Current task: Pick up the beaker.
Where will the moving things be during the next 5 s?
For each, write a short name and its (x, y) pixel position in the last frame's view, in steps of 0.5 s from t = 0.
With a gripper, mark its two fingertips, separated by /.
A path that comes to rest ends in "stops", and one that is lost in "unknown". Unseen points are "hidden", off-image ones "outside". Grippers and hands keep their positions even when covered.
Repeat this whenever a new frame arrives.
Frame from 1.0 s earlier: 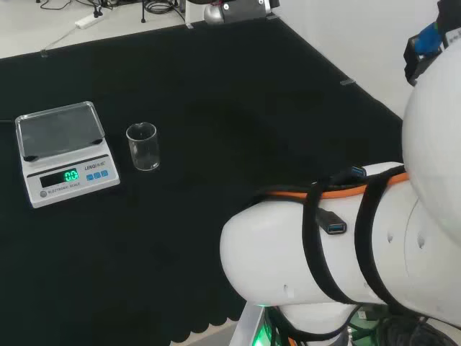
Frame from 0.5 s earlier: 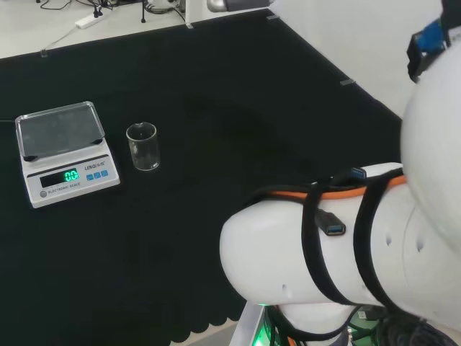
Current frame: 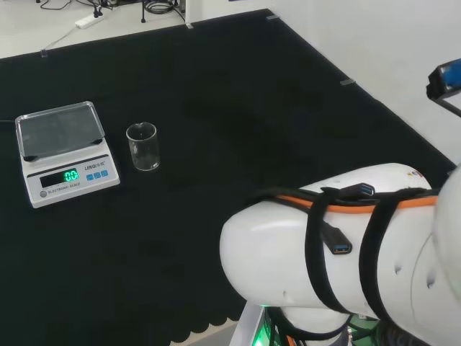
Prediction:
robot gripper: outside (137, 27)/(200, 10) (117, 84)/(174, 61) (107, 102)/(163, 78) (110, 114)/(165, 87) (114, 136)/(167, 108) (117, 148)/(167, 119) (119, 158)/(167, 127) (123, 166)/(164, 134) (129, 169)/(158, 139) (139, 164)/(149, 145)

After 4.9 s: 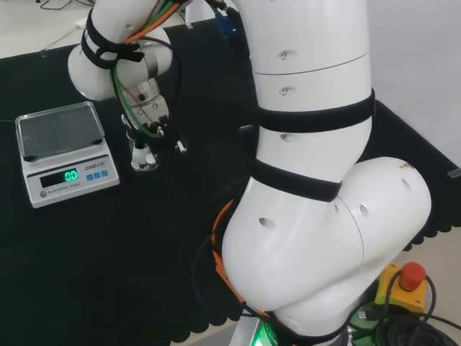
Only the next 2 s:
clear glass beaker: (143, 146) (143, 146) (142, 144) (134, 122) (130, 108)
robot gripper: (139, 165)/(150, 145) (141, 160)/(147, 147) (138, 159)/(145, 145) (132, 136)/(138, 122) (128, 123)/(134, 109)

